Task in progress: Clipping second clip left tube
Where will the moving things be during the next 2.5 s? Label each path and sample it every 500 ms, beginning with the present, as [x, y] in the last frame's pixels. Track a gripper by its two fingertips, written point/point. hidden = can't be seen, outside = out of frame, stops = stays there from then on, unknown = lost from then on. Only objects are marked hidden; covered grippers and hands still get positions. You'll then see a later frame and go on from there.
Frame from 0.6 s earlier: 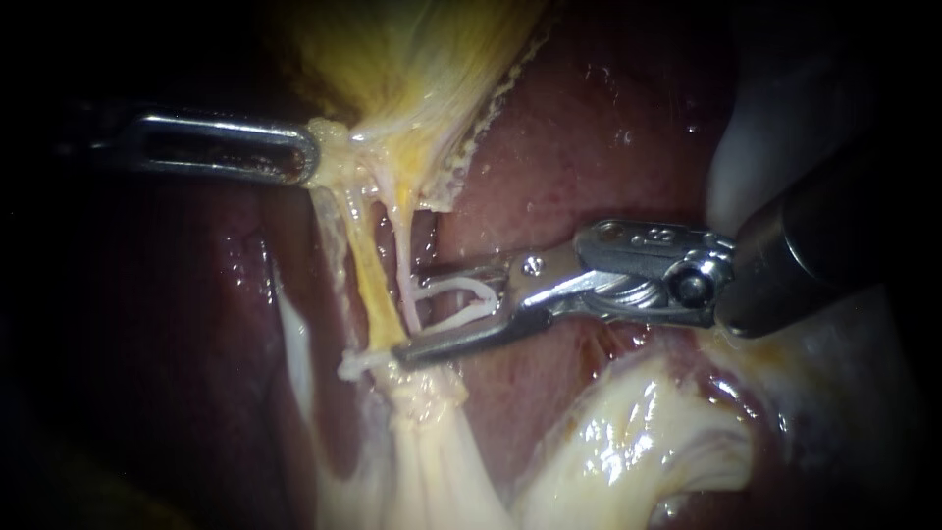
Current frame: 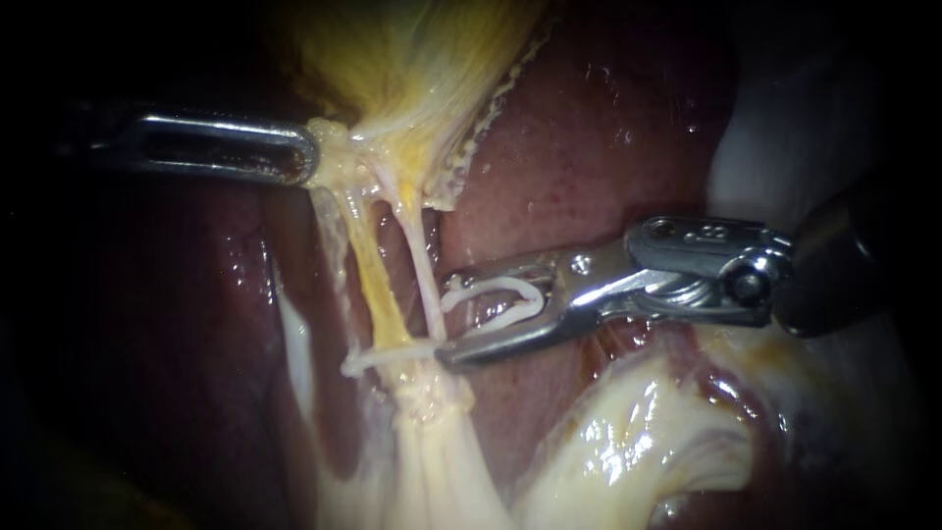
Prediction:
white surgical clip: [493, 309] [483, 324] [457, 315] [438, 307] [392, 315] [359, 337]
right gripper: [446, 284]/[439, 356] [434, 296]/[427, 384] [411, 290]/[404, 372] [394, 283]/[386, 359] [349, 294]/[338, 368] [313, 315]/[300, 392]

